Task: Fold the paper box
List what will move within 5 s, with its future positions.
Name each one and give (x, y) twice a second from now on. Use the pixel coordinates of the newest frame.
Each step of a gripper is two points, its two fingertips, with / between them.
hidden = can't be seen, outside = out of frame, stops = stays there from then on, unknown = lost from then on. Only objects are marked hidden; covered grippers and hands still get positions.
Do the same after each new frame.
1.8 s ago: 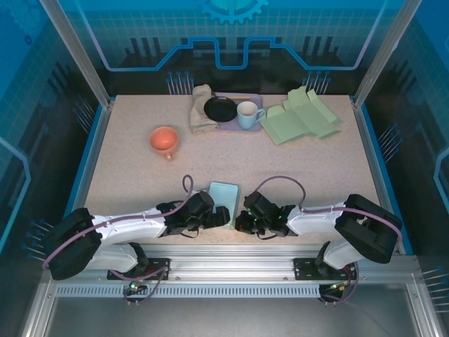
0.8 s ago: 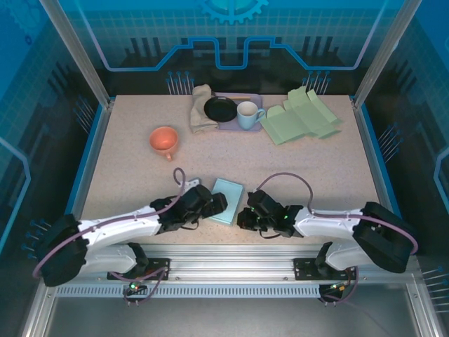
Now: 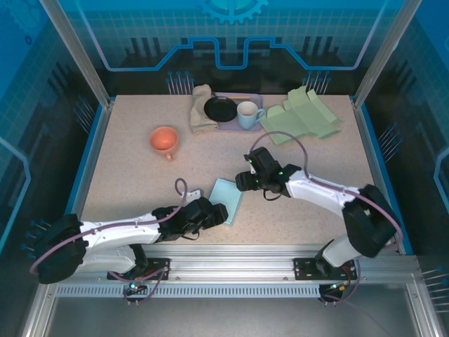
light blue paper box: (225, 201) (228, 197) (230, 177) (217, 159) (213, 156) stops
green paper box blank: (300, 117) (300, 117) (300, 117) (300, 117) (300, 117) (300, 117) (300, 117) (302, 117) (309, 110) (288, 144) (267, 187)
robot's left gripper: (203, 219)/(223, 212) (204, 214)/(222, 205) (210, 181)/(225, 172) (196, 150)/(210, 143) (186, 142)/(205, 132) (197, 158)/(220, 155) (199, 160)/(222, 158) (200, 161)/(223, 159) (198, 161)/(221, 159) (189, 181)/(211, 179) (188, 195)/(209, 192)
robot's right gripper: (240, 181)/(254, 178) (232, 180)/(245, 177) (239, 171)/(250, 172) (226, 156)/(235, 158) (237, 152)/(248, 154) (280, 137)/(290, 142) (288, 135)/(295, 143) (295, 139)/(296, 140) (319, 125)/(319, 125) (291, 174)/(291, 174) (286, 216)/(286, 216)

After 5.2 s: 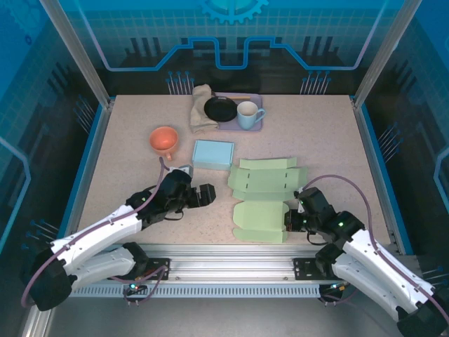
green paper box blank: (265, 198) (265, 203) (265, 203) (269, 206) (255, 216) (255, 216) (255, 216) (258, 219) (265, 220) (263, 218) (256, 207)
robot's left gripper: (191, 195)/(212, 192) (195, 197)/(216, 193) (213, 186)/(233, 182) (233, 187)/(234, 187) (215, 196)/(224, 196) (225, 176)/(237, 177) (223, 175)/(235, 176) (226, 177)/(234, 178) (233, 174)/(239, 175) (226, 183)/(236, 184) (233, 165)/(233, 165)
robot's right gripper: (286, 219)/(286, 219) (287, 215)/(297, 216) (286, 213)/(297, 214) (286, 214)/(298, 215) (283, 210)/(294, 212) (278, 187)/(291, 188) (276, 179)/(288, 180) (274, 182)/(286, 184) (272, 173)/(284, 174) (275, 174)/(287, 175) (260, 148)/(272, 142)

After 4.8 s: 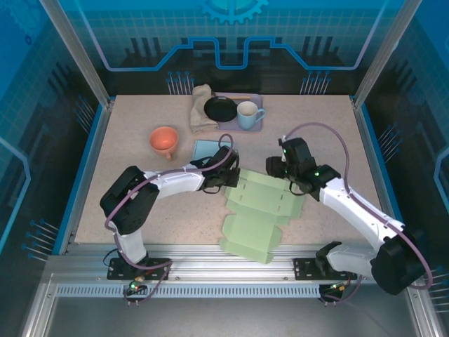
green paper box blank: (259, 213) (251, 198) (250, 196) (248, 194) (247, 194) (248, 196) (246, 195) stops
robot's left gripper: (233, 177)/(233, 177) (228, 160)/(228, 160) (224, 158)/(224, 158) (224, 156)/(224, 157) (224, 156)/(224, 157) (224, 157)/(224, 157) (202, 156)/(208, 156) (218, 154)/(223, 153) (221, 153)/(226, 152) (233, 158)/(238, 156) (231, 158)/(236, 157)
robot's right gripper: (270, 163)/(283, 162) (254, 157)/(261, 147) (265, 162)/(269, 154) (268, 166)/(271, 159) (268, 169)/(270, 165) (268, 169)/(268, 169) (264, 166)/(264, 166) stops

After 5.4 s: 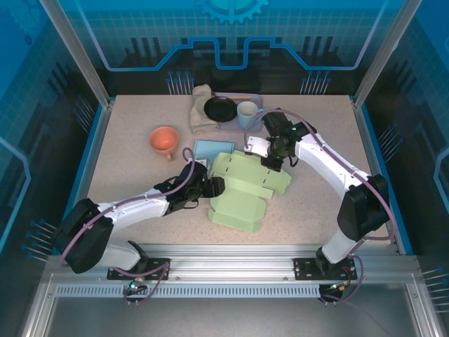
green paper box blank: (245, 189) (245, 189) (244, 190) (241, 188) (236, 186) (237, 189) (240, 193) (241, 194) (242, 195) stops
robot's left gripper: (207, 184)/(221, 183) (213, 176)/(225, 176) (220, 179)/(231, 178) (204, 182)/(217, 181) (184, 178)/(196, 179) (193, 189)/(202, 191) (195, 186)/(203, 188) (199, 187)/(208, 189) (203, 185)/(212, 187) (204, 186)/(215, 188) (207, 185)/(218, 187)
robot's right gripper: (265, 162)/(265, 162) (265, 162)/(265, 162) (264, 161)/(264, 161) (260, 163)/(260, 163) (248, 157)/(248, 157) (245, 160)/(245, 160) (243, 162)/(243, 162) (244, 163)/(244, 163) (245, 164)/(245, 164) stops

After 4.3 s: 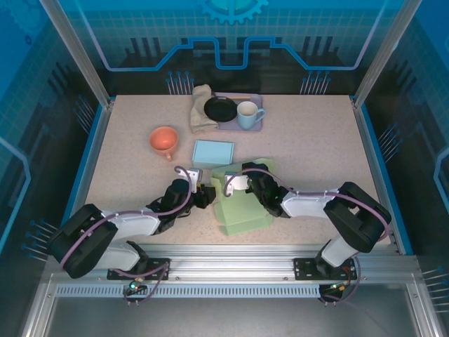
green paper box blank: (243, 196) (243, 197) (243, 199) (243, 199) (243, 199) (243, 198) (241, 196) (239, 193) (237, 193) (235, 194) (230, 194)
robot's left gripper: (204, 186)/(214, 188) (206, 186)/(217, 188) (205, 184)/(218, 186) (205, 186)/(218, 188) (207, 189)/(218, 192) (207, 189)/(217, 191) (206, 188)/(217, 190) (207, 184)/(219, 187) (205, 183)/(216, 186) (204, 181)/(213, 183) (198, 177)/(203, 176)
robot's right gripper: (245, 165)/(245, 165) (245, 166)/(245, 166) (245, 168)/(245, 168) (246, 168)/(246, 168) (246, 168)/(246, 168) (248, 167)/(248, 167) (243, 169)/(243, 169) (243, 167)/(243, 167) (242, 171)/(242, 171) (240, 170)/(240, 170) (235, 169)/(235, 169)

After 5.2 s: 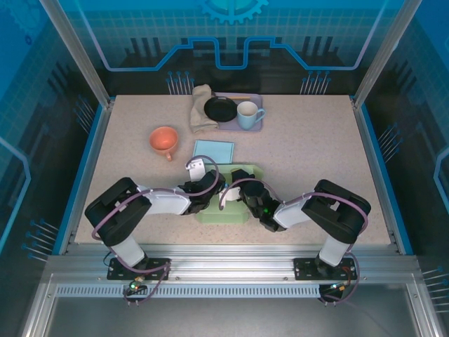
robot's left gripper: (199, 177)/(202, 176) (198, 177)/(206, 175) (198, 180)/(214, 180) (201, 178)/(216, 180) (207, 176)/(210, 176) (205, 176)/(207, 176) (210, 181)/(212, 181) (210, 182)/(212, 183) (209, 184)/(212, 184) stops
robot's right gripper: (234, 170)/(234, 170) (237, 169)/(237, 169) (241, 167)/(241, 167) (242, 168)/(242, 168) (240, 169)/(241, 168) (247, 169)/(256, 159) (248, 169)/(262, 167) (243, 174)/(256, 176) (242, 178)/(253, 180) (252, 189)/(265, 189) (249, 187)/(261, 187)

